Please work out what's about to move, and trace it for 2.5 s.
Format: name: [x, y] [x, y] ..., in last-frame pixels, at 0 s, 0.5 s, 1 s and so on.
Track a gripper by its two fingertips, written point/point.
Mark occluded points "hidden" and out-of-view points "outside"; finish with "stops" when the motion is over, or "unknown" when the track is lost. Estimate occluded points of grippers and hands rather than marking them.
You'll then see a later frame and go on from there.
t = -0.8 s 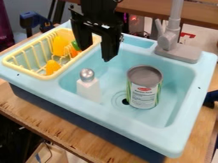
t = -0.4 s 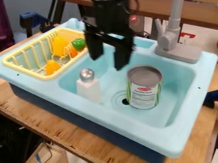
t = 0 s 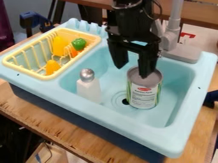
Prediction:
tin can with gray lid: [144, 87] [144, 87] [144, 87] [142, 86] [128, 80] [115, 75]
black robot gripper: [121, 67]/[143, 77] [147, 70]/[169, 81] [152, 71]/[175, 87] [141, 72]/[163, 89] [124, 67]/[144, 84] [107, 62]/[126, 79]

